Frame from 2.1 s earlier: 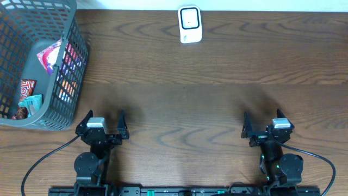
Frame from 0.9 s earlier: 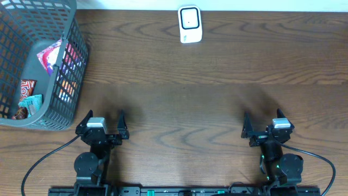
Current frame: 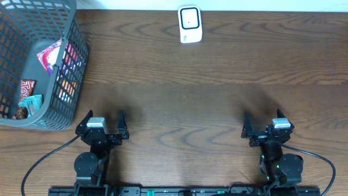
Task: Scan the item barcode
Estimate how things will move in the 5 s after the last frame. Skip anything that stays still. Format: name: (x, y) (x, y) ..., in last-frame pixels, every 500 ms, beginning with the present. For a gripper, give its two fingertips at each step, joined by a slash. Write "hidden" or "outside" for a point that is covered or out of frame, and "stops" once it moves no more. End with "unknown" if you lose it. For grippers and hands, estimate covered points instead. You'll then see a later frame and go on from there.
pink and purple packet: (59, 58) (59, 58) (59, 58) (59, 58) (59, 58) (59, 58) (59, 58) (59, 58) (59, 57) (67, 53) (99, 37)
left gripper: (90, 111)/(122, 111) (99, 108)/(128, 108) (59, 75)/(109, 72) (25, 44)/(89, 42) (18, 24)/(59, 32) (16, 14)/(37, 27) (34, 45)/(50, 39) (45, 62)/(58, 48) (49, 63)/(58, 50) (58, 55)/(63, 49) (88, 42)/(92, 34)

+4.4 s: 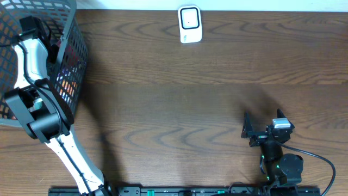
pink and purple packet: (60, 56) (93, 40) (125, 25) (169, 31) (207, 62) (209, 73) stops
left gripper: (52, 58)/(57, 52) (82, 44)/(86, 37) (112, 31)/(115, 21) (157, 38)/(161, 27) (202, 66)/(208, 57) (172, 55)/(187, 52) (85, 10)/(113, 16) (24, 20)/(43, 37) (29, 46)/(43, 61) (45, 62)/(52, 76) (50, 74)/(52, 83)

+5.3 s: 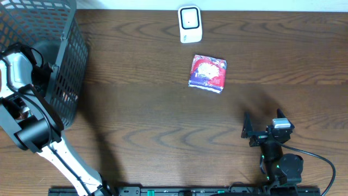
pink and purple packet: (208, 73) (208, 73) (208, 73) (208, 73) (208, 73) (208, 73) (220, 76) stops
small orange tissue pack: (66, 90) (62, 50) (57, 10) (100, 32) (143, 54) (182, 73) (195, 82) stops
left gripper: (53, 81)/(52, 87) (48, 44)/(50, 50) (42, 7)/(48, 14) (90, 28)/(96, 32) (137, 50)/(144, 51) (179, 70)/(187, 69) (192, 78)/(202, 78) (183, 67)/(196, 64) (135, 33)/(147, 36) (77, 5)/(89, 15) (25, 20)/(38, 33)

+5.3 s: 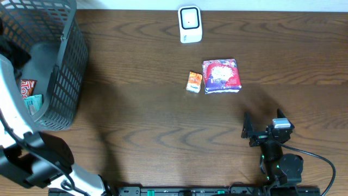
teal packet: (32, 106) (32, 106) (32, 106) hidden (39, 110) (14, 68) (68, 24) (143, 35) (171, 60) (179, 77) (180, 80)
left gripper: (17, 48)/(30, 58) (38, 78)/(34, 90) (43, 90)/(36, 103) (42, 97)/(35, 109) (40, 102)/(35, 109) (13, 66)/(17, 69) (63, 28)/(71, 28) (141, 35)/(145, 40) (172, 56)/(173, 64) (182, 70)/(182, 79) (179, 57)/(180, 69)

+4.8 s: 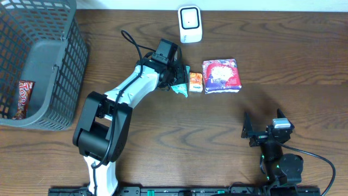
left gripper: (184, 70)/(184, 81) (169, 33)/(171, 45) (160, 36)/(160, 48) (114, 44)/(117, 56) (68, 53)/(74, 65) (22, 61)/(30, 73) (30, 67)/(37, 82) (35, 74)/(39, 91) (34, 81)/(37, 98) (34, 87)/(35, 105) (32, 93)/(33, 106)

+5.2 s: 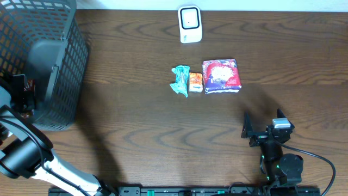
red candy bar: (27, 99) (29, 74) (45, 73) (51, 75) (51, 75) (51, 75) (51, 75) (51, 75) (51, 75) (4, 23) (10, 25)
left gripper: (31, 96)/(32, 103) (8, 62)/(14, 73) (36, 31)/(42, 45) (34, 15)/(45, 35) (21, 29)/(34, 49) (23, 44)/(35, 60) (47, 56)/(50, 73) (50, 62)/(51, 74) (51, 67)/(51, 75) (5, 30)/(11, 36) (10, 26)/(20, 36)

